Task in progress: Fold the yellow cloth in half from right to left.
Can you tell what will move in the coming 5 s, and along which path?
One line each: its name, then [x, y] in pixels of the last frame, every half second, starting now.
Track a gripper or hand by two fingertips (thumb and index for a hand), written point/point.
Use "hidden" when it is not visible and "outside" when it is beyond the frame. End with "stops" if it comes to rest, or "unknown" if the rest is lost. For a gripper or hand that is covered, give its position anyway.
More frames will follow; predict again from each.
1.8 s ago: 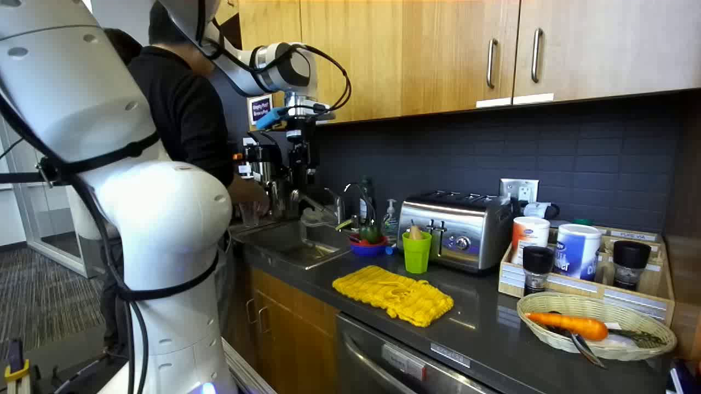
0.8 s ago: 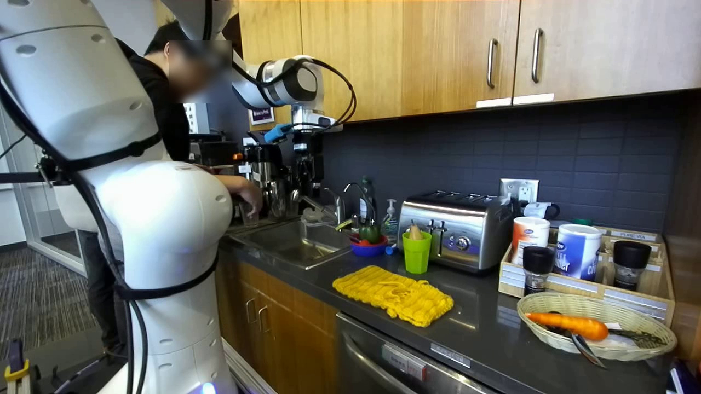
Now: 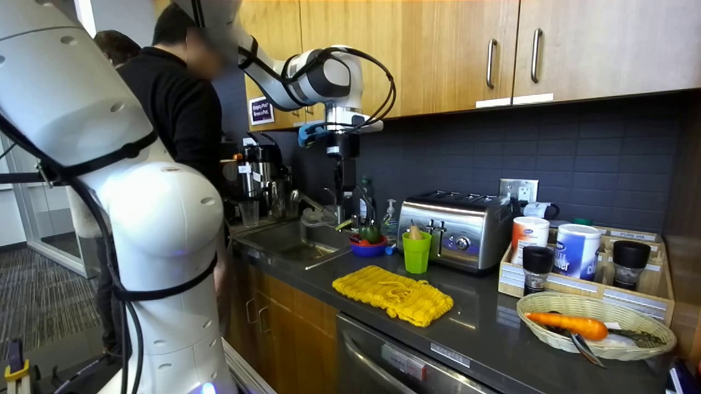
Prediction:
hand of person in black on the right: [225, 278]/[219, 293] [226, 276]/[220, 289] [228, 274]/[221, 285] outside outside outside [13, 270]/[21, 279] outside outside outside outside
gripper: [348, 209]/[341, 205] [363, 219]/[362, 211] [380, 225]/[382, 213] [382, 227]/[384, 214] [382, 227]/[384, 214] [382, 227]/[384, 214] [382, 227]/[384, 214] [382, 227]/[384, 214] [382, 227]/[384, 214] [383, 227]/[383, 214] [404, 233]/[400, 218]

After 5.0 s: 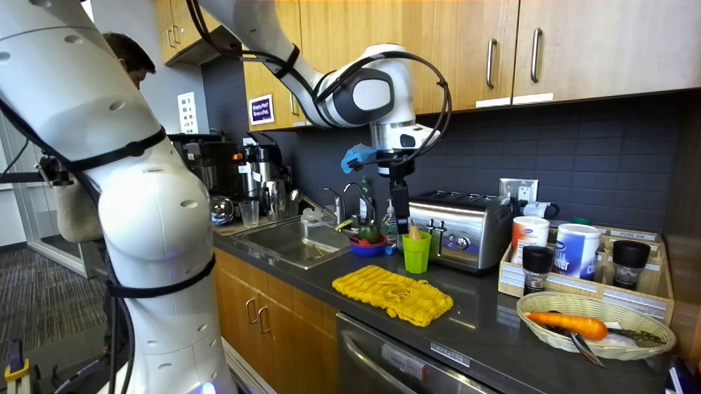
gripper: [404, 233]/[400, 218] [425, 253]/[416, 233] [433, 267]/[421, 245] [451, 279]/[432, 255] [455, 288]/[433, 264] [451, 305]/[425, 279] [446, 312]/[419, 286] [440, 314]/[414, 286] [440, 315]/[415, 289] [432, 311]/[422, 300] [433, 308]/[432, 306]

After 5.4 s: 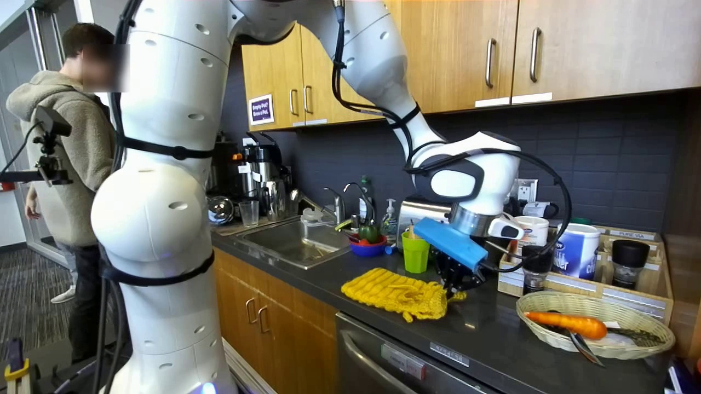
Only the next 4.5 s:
yellow knitted cloth: [400, 293] [418, 291] [407, 289] [394, 287] [381, 285] [379, 287] [377, 289] [372, 293] stops
gripper: [447, 297]/[446, 296] [457, 270]/[456, 269] [432, 248]/[431, 247] [393, 240]/[391, 240] [366, 251]/[364, 251] [359, 257]/[358, 256] [355, 263]/[352, 261] [361, 267]/[344, 260] [387, 251]/[359, 241] [410, 226]/[383, 217]

